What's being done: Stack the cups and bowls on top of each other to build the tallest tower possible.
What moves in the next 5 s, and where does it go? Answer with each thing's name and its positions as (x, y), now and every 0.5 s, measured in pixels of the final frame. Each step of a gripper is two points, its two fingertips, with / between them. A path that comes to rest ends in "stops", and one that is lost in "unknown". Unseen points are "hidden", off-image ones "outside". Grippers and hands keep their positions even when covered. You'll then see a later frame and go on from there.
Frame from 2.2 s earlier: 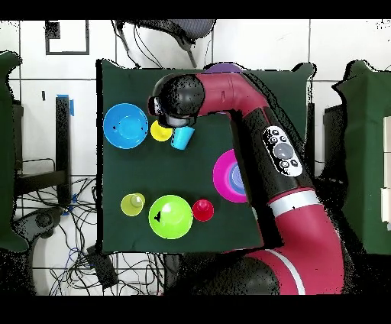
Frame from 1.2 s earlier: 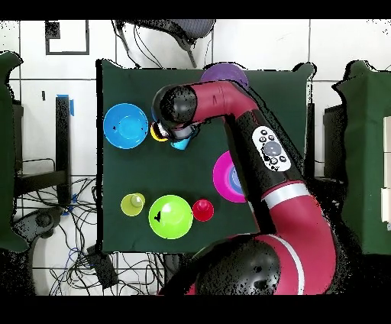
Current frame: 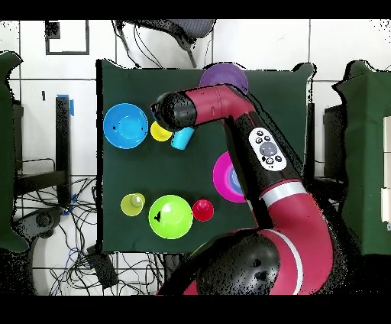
yellow cup: (161, 130) (161, 130) (156, 134) (156, 133) (153, 128) (153, 127) (157, 129) (180, 132) (214, 145) (230, 159) (221, 158)
bright blue bowl: (126, 126) (126, 126) (126, 126) (124, 125) (118, 122) stops
gripper: (163, 107)/(174, 102) (160, 122)/(171, 118) (155, 133)/(166, 129) (156, 132)/(166, 128) (162, 124)/(162, 124) (162, 123)/(162, 123) (168, 127)/(168, 127) (199, 132)/(199, 132) (236, 148)/(236, 148) (244, 158)/(244, 158) (231, 157)/(231, 157)

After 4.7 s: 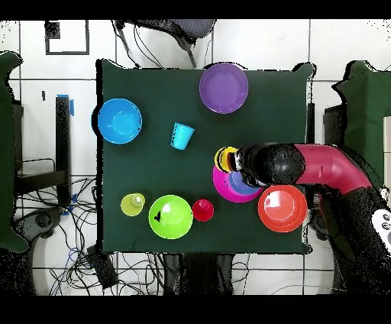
yellow cup: (228, 160) (216, 157) (204, 154) (188, 146) (182, 143) (185, 142) (189, 137) (190, 137) (189, 152) (188, 160) (189, 160)
light blue cup: (182, 136) (182, 136) (182, 136) (182, 136) (182, 136) (182, 136) (182, 136) (182, 136) (173, 134) (164, 133) (162, 133)
gripper: (241, 158)/(241, 158) (228, 155)/(228, 155) (217, 152)/(217, 152) (200, 143)/(200, 143) (192, 138)/(192, 138) (194, 140)/(194, 140) (199, 132)/(199, 132) (200, 132)/(200, 132) (197, 149)/(197, 149) (198, 160)/(198, 160) (199, 158)/(199, 158)

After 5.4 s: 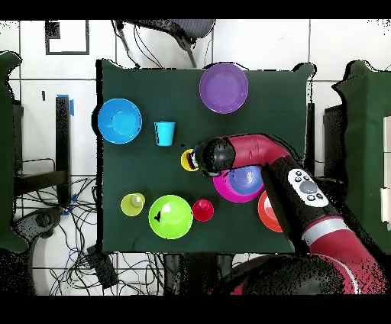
light blue cup: (165, 133) (178, 135) (188, 138) (189, 138) (186, 137) (181, 135) (180, 135) (181, 135) (184, 136) stops
gripper: (201, 158)/(201, 158) (199, 156)/(200, 156) (196, 159)/(206, 155) (197, 156)/(208, 153) (199, 148)/(211, 146) (204, 141)/(216, 139) (199, 134)/(211, 133) (175, 119)/(187, 116) (149, 108)/(161, 105) (139, 108)/(151, 106) (150, 113)/(162, 111)

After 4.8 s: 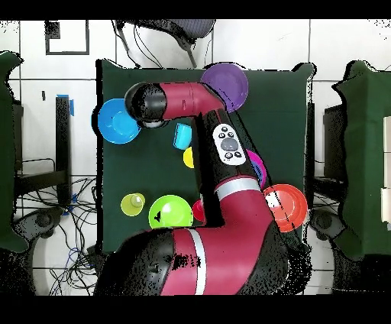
gripper: (143, 111)/(155, 108) (155, 114)/(166, 113) (152, 107)/(163, 106) (136, 93)/(148, 92) (135, 93)/(148, 92) (142, 108)/(153, 107) (143, 115)/(155, 115) (141, 114)/(153, 114) (135, 103)/(147, 103) (134, 97)/(146, 96) (134, 99)/(147, 98)

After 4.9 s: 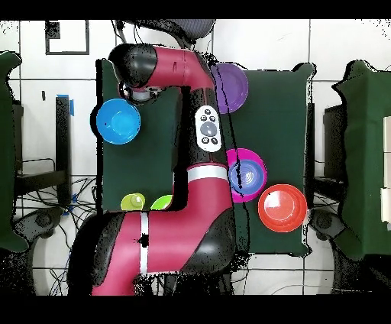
bright blue bowl: (118, 122) (118, 122) (118, 122) (118, 121) (117, 119) (112, 113) (111, 109) (114, 113) (137, 123) (194, 127) (247, 144)
gripper: (135, 98)/(147, 98) (134, 103)/(146, 103) (129, 110)/(141, 110) (128, 117)/(139, 117) (128, 115)/(139, 115) (130, 109)/(131, 109) (132, 107)/(132, 107) (136, 119)/(136, 119) (168, 131)/(168, 131) (224, 138)/(224, 138) (276, 153)/(276, 153)

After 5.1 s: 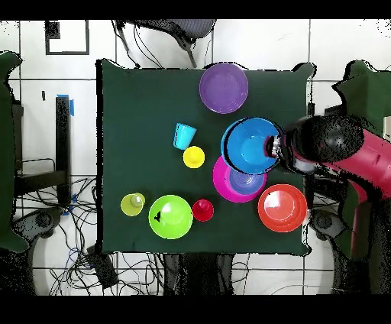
bright blue bowl: (252, 146) (250, 153) (248, 159) (249, 168) (247, 172) (241, 167) (239, 164) (243, 166) (251, 175) (247, 179) (243, 181)
gripper: (275, 153)/(275, 153) (276, 159)/(276, 159) (267, 162)/(267, 162) (268, 170)/(268, 170) (265, 171)/(265, 171) (257, 165)/(257, 165) (254, 159)/(254, 159) (259, 161)/(259, 161) (266, 171)/(266, 171) (263, 174)/(263, 174) (257, 176)/(257, 176)

